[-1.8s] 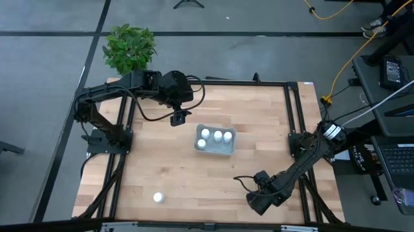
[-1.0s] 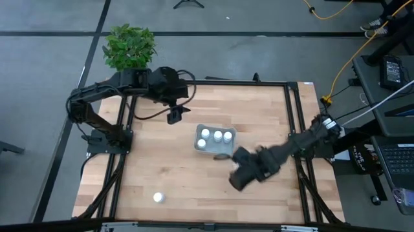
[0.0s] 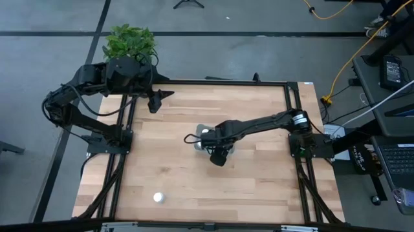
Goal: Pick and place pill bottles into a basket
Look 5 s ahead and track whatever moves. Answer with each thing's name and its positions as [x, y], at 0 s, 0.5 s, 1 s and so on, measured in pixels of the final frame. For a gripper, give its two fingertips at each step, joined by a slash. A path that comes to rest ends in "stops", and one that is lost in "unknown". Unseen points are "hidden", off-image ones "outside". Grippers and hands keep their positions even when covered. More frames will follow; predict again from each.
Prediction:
robot's left gripper: [169, 79]/[173, 91] [170, 82]/[174, 94] [174, 87]/[177, 100] [170, 93]/[173, 105] [162, 139]/[163, 151] [157, 181]/[161, 192] [154, 190]/[162, 202] [156, 188]/[165, 201] [155, 190]/[164, 202] [163, 196]/[167, 202] [191, 164]/[193, 171]
robot's right gripper: [222, 151]/[225, 145] [224, 155]/[226, 149] [218, 158]/[224, 145] [214, 139]/[220, 125] [250, 108]/[259, 95] [267, 106]/[274, 93] [264, 111]/[270, 97] [263, 115]/[268, 101] [263, 115]/[268, 101] [263, 115]/[267, 101] [261, 117]/[265, 103]

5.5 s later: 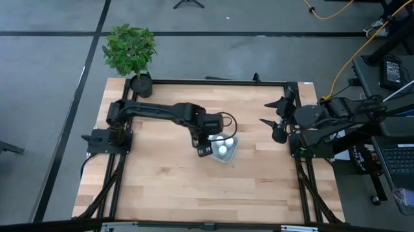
robot's left gripper: [205, 140]/[207, 147] [211, 145]/[213, 151] [210, 146]/[211, 153] [212, 142]/[214, 152] [213, 129]/[217, 144] [197, 106]/[201, 123] [110, 56]/[119, 72] [140, 105]/[139, 120] [159, 117]/[155, 131] [163, 116]/[163, 128] [165, 120]/[165, 134]
robot's right gripper: [260, 120]/[264, 106] [261, 120]/[265, 107] [261, 120]/[265, 107] [261, 121]/[265, 108] [262, 122]/[266, 108] [273, 108]/[279, 94] [290, 96]/[296, 84] [284, 95]/[292, 82] [284, 96]/[291, 82] [284, 99]/[290, 86] [283, 100]/[290, 87]

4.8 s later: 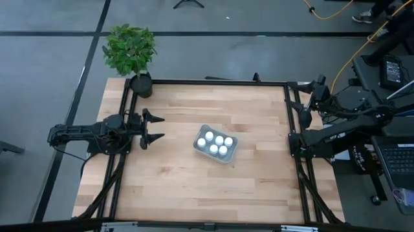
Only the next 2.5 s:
robot's right gripper: [284, 101]/[290, 87] [283, 100]/[290, 87] [277, 113]/[280, 100] [267, 142]/[263, 129] stops

